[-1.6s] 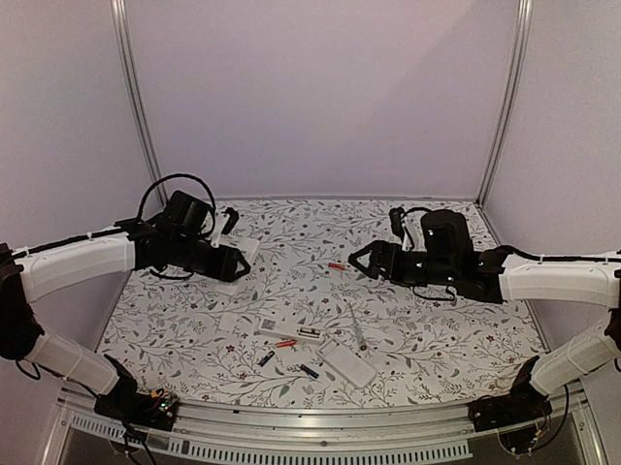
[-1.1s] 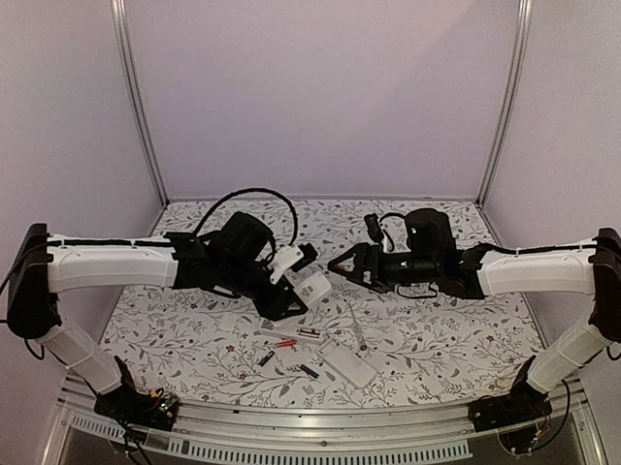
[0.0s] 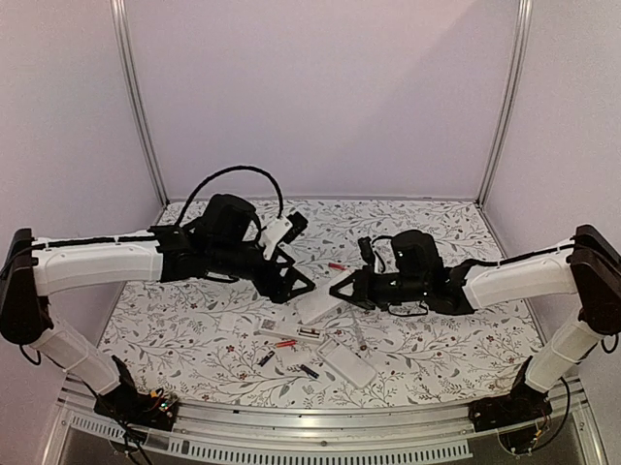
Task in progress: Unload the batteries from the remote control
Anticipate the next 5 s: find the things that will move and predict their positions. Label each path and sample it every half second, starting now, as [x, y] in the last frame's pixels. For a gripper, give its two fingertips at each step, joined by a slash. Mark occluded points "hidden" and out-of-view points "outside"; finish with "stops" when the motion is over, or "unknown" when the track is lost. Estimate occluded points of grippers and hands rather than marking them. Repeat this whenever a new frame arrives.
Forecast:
white remote control with red batteries: [328, 296] [331, 271] [333, 253] [334, 255] [335, 257] [336, 259] [336, 259] [337, 260] [338, 260] [337, 263] [336, 265]
small white battery cover: [307, 312] [307, 284] [307, 263] [307, 265] [308, 267] [309, 268] [310, 269] [311, 269] [311, 270] [311, 274] [309, 276]
robot's left gripper: [293, 263]/[313, 286] [272, 256]/[285, 255] [295, 268]/[303, 265] [303, 267]/[309, 264] [308, 268]/[311, 266] [308, 272]/[310, 269] [308, 269]/[313, 266] [311, 270]/[315, 268] [312, 270]/[314, 269] [309, 274]/[314, 271] [305, 277]/[306, 276]
robot's right gripper: [332, 290]/[335, 292] [340, 253]/[342, 255] [341, 248]/[342, 249] [341, 250]/[343, 251] [342, 252]/[344, 253] [344, 254]/[346, 255] stops

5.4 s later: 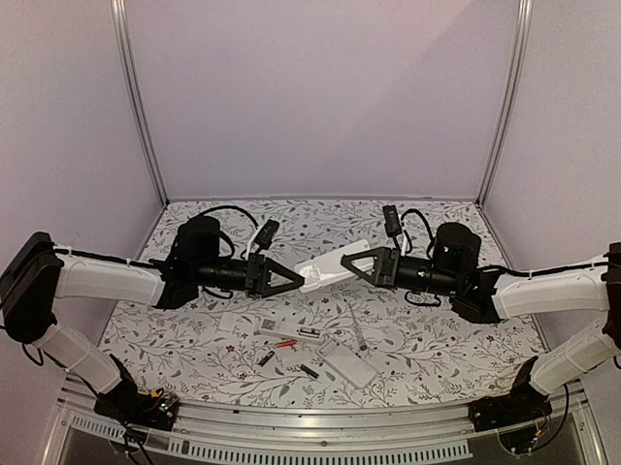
white remote control with red batteries: [335, 265] [342, 265] [351, 266] [357, 265] [352, 256] [349, 263] [348, 268] [337, 277] [327, 285] [325, 289] [325, 291]
small white battery cover: [307, 277] [302, 273] [277, 268] [244, 272] [242, 293] [242, 300] stops
robot's left gripper: [301, 282]/[302, 281] [295, 279]/[295, 279] [280, 272]/[280, 272] [240, 276]/[241, 276] [241, 293]/[242, 293] [240, 302]/[243, 302] [228, 276]/[246, 276] [217, 209]/[236, 211] [211, 205]/[231, 207] [213, 208]/[233, 210] [214, 211]/[234, 213]
robot's right gripper: [344, 259]/[346, 260] [348, 260]/[350, 261] [354, 262]/[355, 263] [364, 262]/[367, 263] [359, 251]/[361, 252] [356, 259]/[359, 260] [354, 264]/[357, 265] [337, 264]/[340, 265] [327, 279]/[330, 280] [325, 281]/[333, 285] [331, 279]/[345, 282]

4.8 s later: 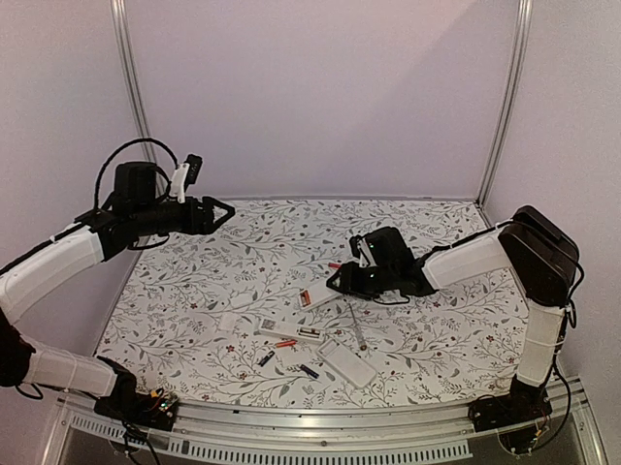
thin clear screwdriver: [357, 326] [357, 326] [357, 326] [357, 326] [357, 326] [357, 326] [357, 326] [357, 326] [353, 317] [336, 286] [306, 265]
robot's left gripper: [213, 210]/[233, 211] [215, 212]/[235, 213] [212, 211]/[233, 212] [199, 192]/[219, 190] [192, 204]/[213, 201] [192, 204]/[213, 201] [192, 205]/[213, 201] [192, 205]/[213, 201] [196, 207]/[216, 204] [245, 228]/[256, 228] [269, 248]/[276, 245]
robot's right gripper: [329, 283]/[341, 286] [333, 278]/[350, 279] [336, 277]/[357, 278] [347, 287]/[367, 286] [345, 322]/[362, 321] [350, 330]/[362, 328] [354, 331]/[362, 330] [355, 331]/[360, 330] [357, 329]/[361, 329] [337, 293]/[340, 293] [302, 271]/[305, 271]

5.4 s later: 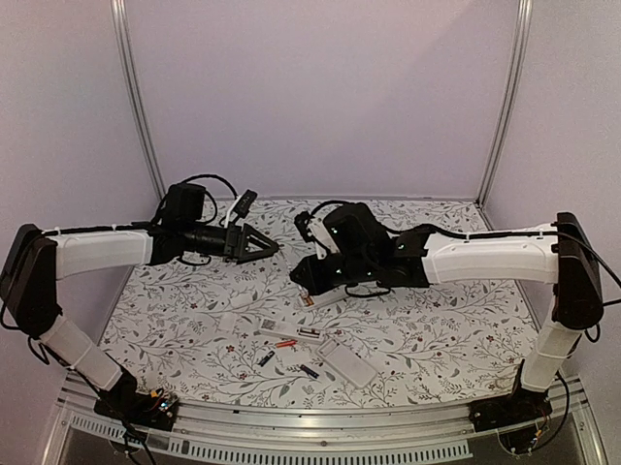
thin clear screwdriver: [292, 271] [289, 274] [287, 276] [285, 272] [277, 253] [271, 236] [271, 233] [272, 234] [284, 242] [333, 277] [341, 295]
robot's left gripper: [273, 253]/[278, 249] [276, 255]/[278, 253] [277, 257]/[278, 256] [276, 255]/[276, 254] [254, 224]/[254, 224] [245, 212]/[245, 212] [243, 211]/[243, 211] [245, 214]/[245, 214] [254, 226]/[252, 224] [263, 251]/[275, 247] [282, 278]/[293, 276]
robot's right gripper: [292, 278]/[295, 276] [290, 281]/[293, 279] [287, 283]/[290, 281] [282, 284]/[304, 274] [304, 246]/[332, 248] [285, 238]/[299, 236] [279, 242]/[287, 240] [276, 244]/[280, 244] [290, 247]/[292, 247] [343, 283]/[345, 283] [344, 297]/[347, 297]

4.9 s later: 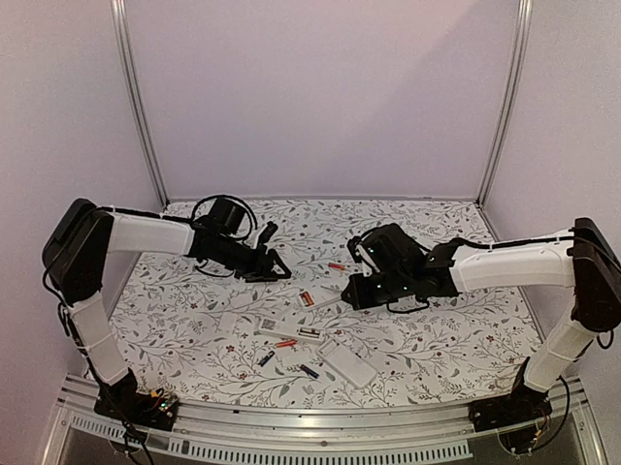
thin clear screwdriver: [342, 294] [340, 300] [345, 301] [354, 304] [363, 307] [363, 311] [363, 315] [363, 315] [361, 314] stops
robot's left gripper: [279, 278]/[290, 275] [297, 283]/[308, 281] [302, 291]/[314, 292] [319, 315]/[329, 318] [307, 293]/[318, 293] [313, 298]/[320, 297] [317, 298]/[322, 298] stops
robot's right gripper: [345, 296]/[348, 296] [343, 303]/[346, 302] [348, 304]/[351, 303] [359, 304]/[362, 304] [369, 310]/[372, 310] [367, 316]/[370, 315] [367, 318]/[370, 317] [368, 320]/[371, 318] [366, 318]/[369, 316] [365, 320]/[368, 318] [361, 321]/[364, 319]

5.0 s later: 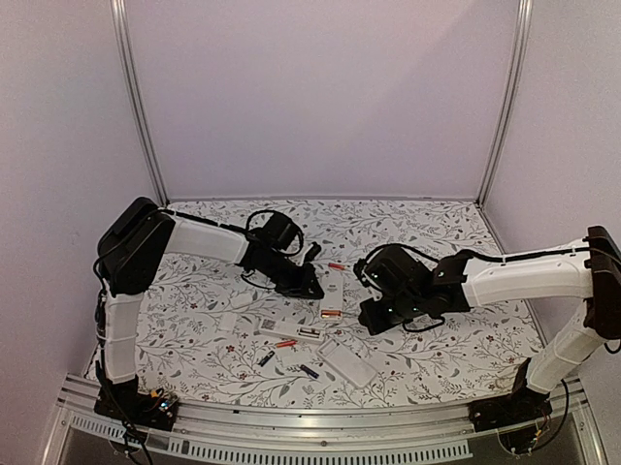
white remote control with red batteries: [332, 296] [333, 299] [334, 302] [336, 304] [333, 309] [331, 315] stops
thin clear screwdriver: [358, 317] [350, 311] [348, 309] [353, 314] [347, 314] [341, 314] [339, 313] [346, 300] [343, 287] [339, 274] [336, 266]
robot's left gripper: [320, 297]/[322, 297] [322, 297]/[324, 297] [323, 297]/[325, 297] [324, 298]/[326, 298] [326, 299]/[328, 299] [328, 301]/[329, 301] [329, 302]/[330, 302] [309, 274]/[322, 273] [297, 255]/[305, 248] [310, 261]/[311, 256] [310, 260]/[310, 259]
robot's right gripper: [360, 321]/[363, 320] [342, 310]/[344, 310] [357, 312]/[360, 311] [357, 316]/[359, 314] [351, 320]/[354, 317] [345, 318]/[347, 317] [343, 317]/[345, 316] [355, 306]/[357, 305] [355, 276]/[357, 274] [346, 269]/[347, 267] [343, 270]/[344, 269]

